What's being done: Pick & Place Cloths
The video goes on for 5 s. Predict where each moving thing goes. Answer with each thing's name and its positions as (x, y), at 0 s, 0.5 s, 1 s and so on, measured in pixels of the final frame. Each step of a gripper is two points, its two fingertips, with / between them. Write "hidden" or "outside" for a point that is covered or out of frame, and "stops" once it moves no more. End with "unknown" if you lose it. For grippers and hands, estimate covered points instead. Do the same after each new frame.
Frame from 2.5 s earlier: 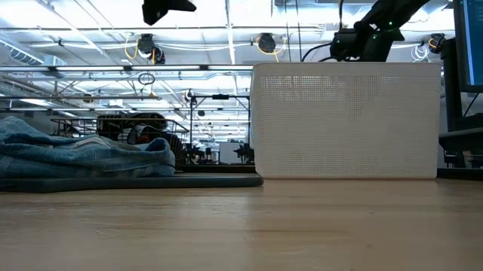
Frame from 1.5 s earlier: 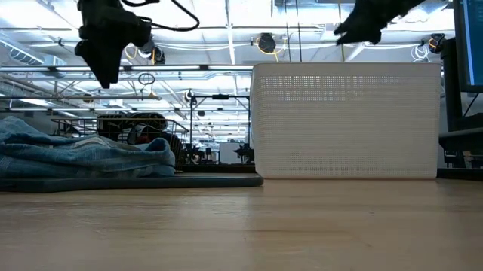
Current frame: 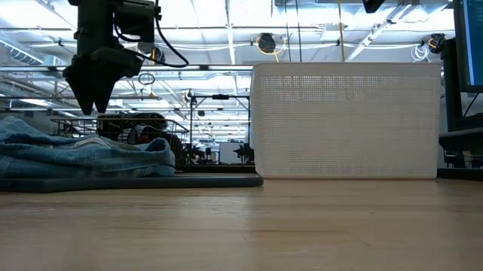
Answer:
blue denim garment: (79, 153) (79, 153) (79, 154) (81, 154) (85, 145) (106, 115) (165, 26) (196, 6) (238, 3) (275, 3) (305, 23)
robot's left gripper: (85, 114)/(99, 112) (62, 143)/(75, 146) (59, 175)/(71, 177) (74, 176)/(78, 177) (87, 153)/(87, 153) (123, 95)/(124, 95) (160, 17)/(160, 17) outside outside outside outside
robot's right gripper: outside outside outside outside outside outside outside outside outside (376, 6)/(376, 6) outside

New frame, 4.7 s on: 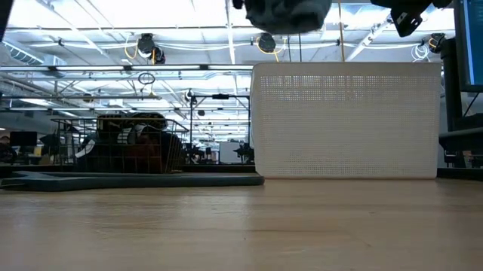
blue denim garment: (288, 4) (314, 39) (328, 77) (331, 104) (331, 118) (331, 123) (331, 138) (331, 147) stops
robot's left gripper: outside (296, 13)/(297, 13) (304, 51)/(304, 51) (305, 75)/(305, 74) (303, 83)/(304, 83) (304, 84)/(306, 83) (303, 83)/(310, 80) (279, 7)/outside outside outside outside

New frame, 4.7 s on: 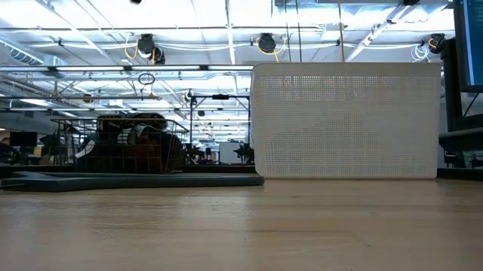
robot's left gripper: outside outside (116, 4)/(115, 3) (113, 15)/(112, 14) (99, 21)/(99, 20) (106, 55)/(106, 54) (109, 73)/(108, 71) (109, 73)/(108, 71) stops
robot's right gripper: outside outside outside outside outside (444, 5)/(444, 5) stops

